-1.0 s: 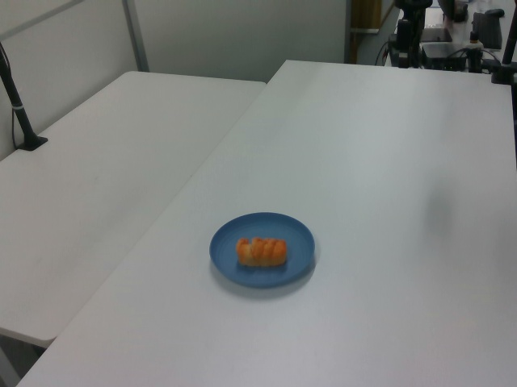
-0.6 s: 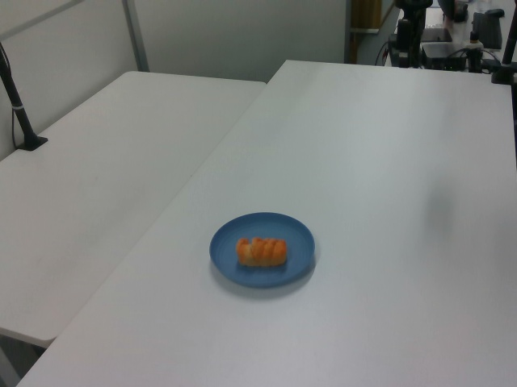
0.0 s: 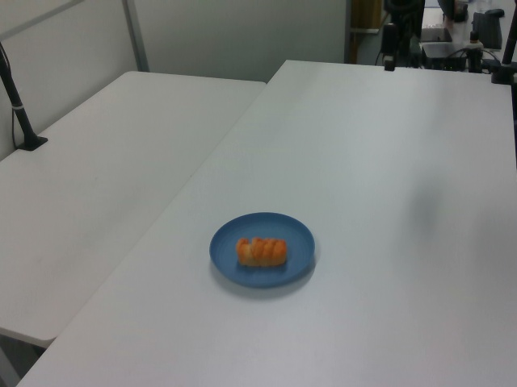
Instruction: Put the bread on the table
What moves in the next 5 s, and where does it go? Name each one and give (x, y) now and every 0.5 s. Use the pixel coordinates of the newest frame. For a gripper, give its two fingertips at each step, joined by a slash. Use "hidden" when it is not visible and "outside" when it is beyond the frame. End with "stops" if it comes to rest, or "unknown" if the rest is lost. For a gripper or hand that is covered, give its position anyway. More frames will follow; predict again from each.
bread roll: (262, 252) (262, 252) (262, 252) (262, 252) (262, 252) (261, 253) (259, 253) (257, 231) (262, 190) (277, 156) (298, 139)
gripper: (403, 57)/(390, 71) (343, 94)/(327, 110) (300, 151)/(288, 171) (278, 205)/(268, 228) (267, 228)/(258, 253) (267, 235)/(260, 261) (264, 249)/(261, 267) (256, 232)/(254, 240) (265, 190)/(263, 199) (279, 155)/(276, 163) (302, 134)/(299, 140)

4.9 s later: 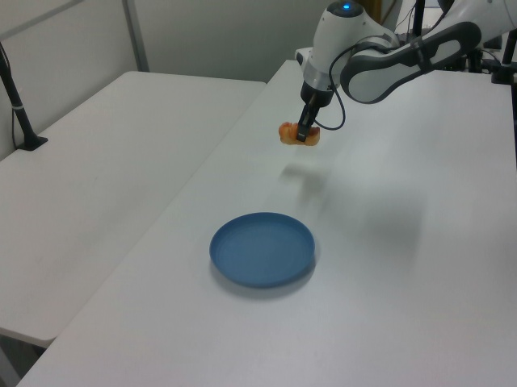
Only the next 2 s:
bread roll: (299, 135) (296, 152) (299, 159) stops
gripper: (303, 134)/(300, 141) (300, 151)/(296, 160) (304, 144)/(295, 165) (313, 120)/(303, 141) (361, 73)/(349, 91)

